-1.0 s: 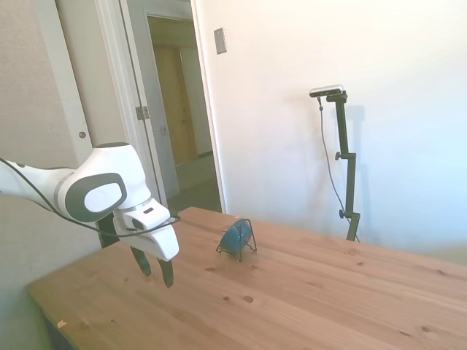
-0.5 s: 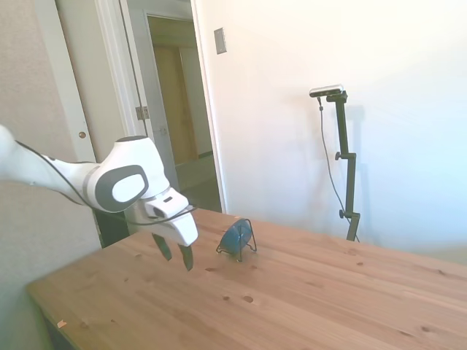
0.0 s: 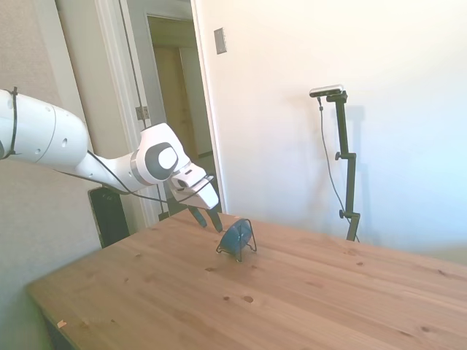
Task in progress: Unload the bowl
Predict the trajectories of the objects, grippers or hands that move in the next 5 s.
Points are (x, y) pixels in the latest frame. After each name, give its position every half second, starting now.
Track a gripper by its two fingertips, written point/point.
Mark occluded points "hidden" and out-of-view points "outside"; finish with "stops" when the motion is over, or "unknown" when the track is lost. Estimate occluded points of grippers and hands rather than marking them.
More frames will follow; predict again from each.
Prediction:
blue bowl: (236, 236) (236, 236) (236, 236) (236, 236) (236, 236) (236, 236) (236, 236) (230, 229) (210, 220) (197, 241) (207, 269)
gripper: (219, 230)/(205, 225) (224, 223)/(214, 221) (229, 227)/(222, 226) (236, 231)/(230, 230) (236, 232)/(231, 231) (234, 232)/(233, 232) (234, 231)/(234, 231) (233, 226)/(233, 226) (216, 216)/(216, 216) (202, 242)/(202, 242) (220, 275)/(220, 275)

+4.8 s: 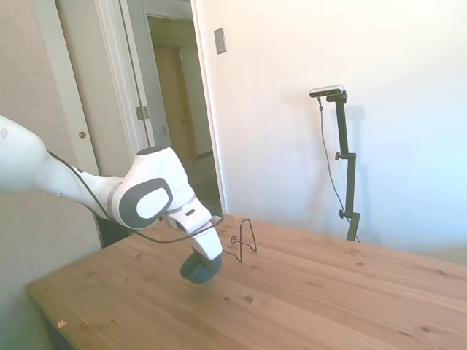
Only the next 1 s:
blue bowl: (201, 267) (217, 273) (220, 274)
gripper: (211, 269)/(211, 269) (228, 280)/(228, 280) (232, 282)/(232, 282)

